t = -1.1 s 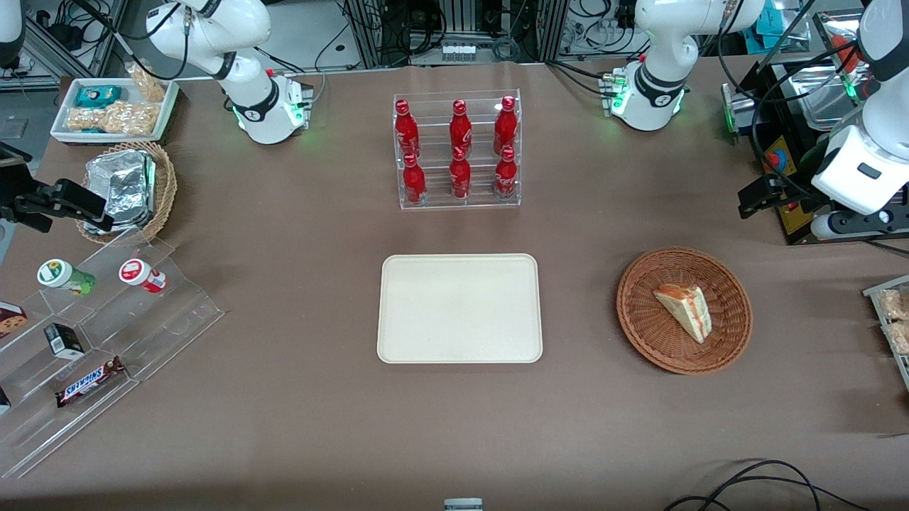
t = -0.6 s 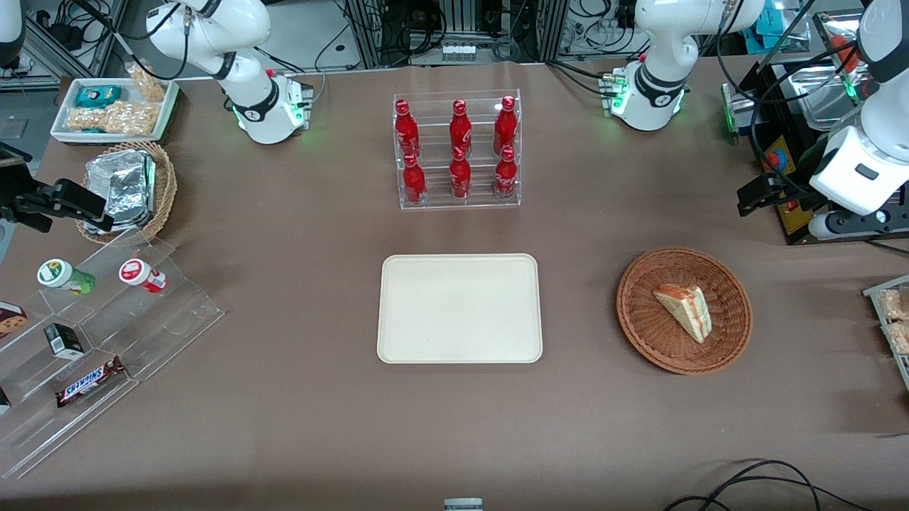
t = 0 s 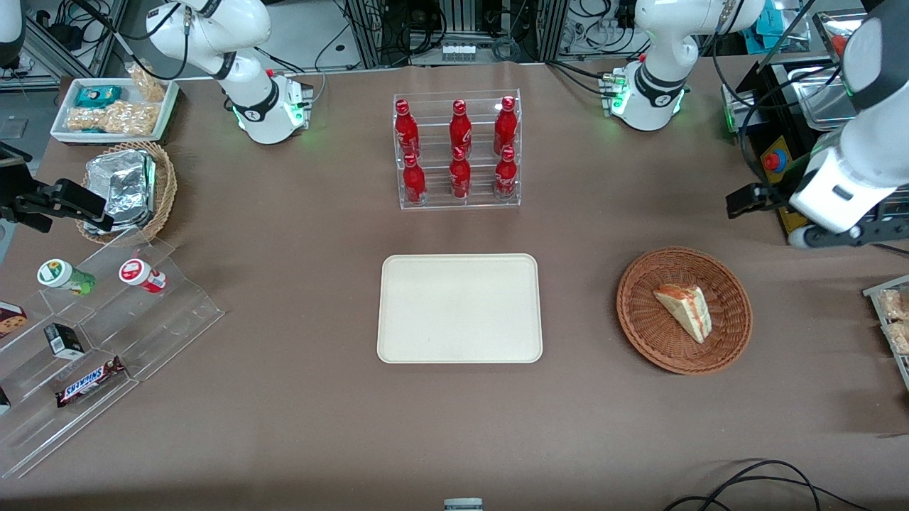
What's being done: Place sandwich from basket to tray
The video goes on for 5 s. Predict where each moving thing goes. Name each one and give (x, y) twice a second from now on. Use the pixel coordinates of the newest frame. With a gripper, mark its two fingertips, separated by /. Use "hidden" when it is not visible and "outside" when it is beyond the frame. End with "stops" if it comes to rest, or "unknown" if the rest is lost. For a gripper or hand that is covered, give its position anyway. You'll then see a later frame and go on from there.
triangular sandwich: (685, 309) (685, 309) (685, 309) (684, 307) (683, 294) (639, 291) (546, 302) (488, 305) (473, 307) stops
gripper: (732, 213)/(785, 208) (696, 265)/(740, 257) (682, 296)/(712, 271) (678, 311)/(696, 286) (688, 295)/(696, 285) (646, 278)/(651, 274) (543, 288)/(549, 287) (478, 289)/(484, 288) (463, 295)/(478, 293) (472, 265)/(516, 258) (554, 260)/(601, 248)

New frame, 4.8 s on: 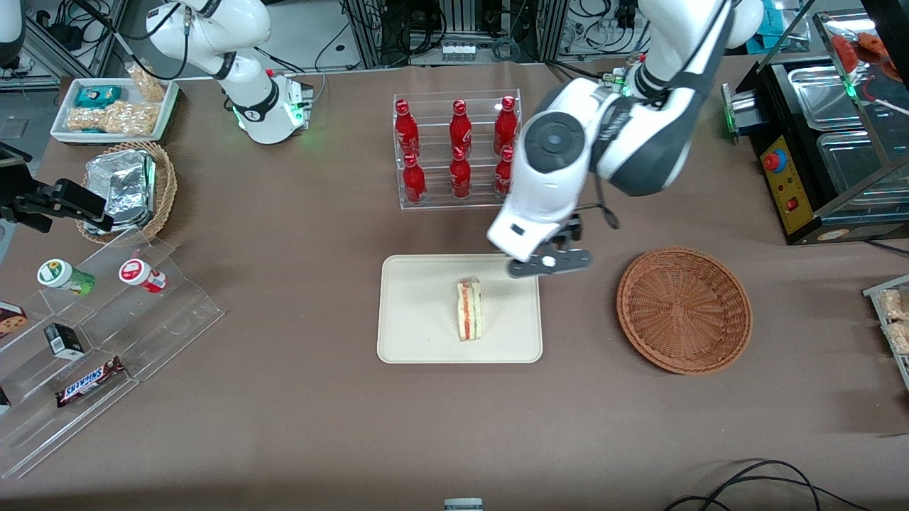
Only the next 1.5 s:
gripper: (510, 253)/(557, 246) (613, 264)/(659, 247) (686, 224)/(736, 213) (726, 201)/(780, 198)

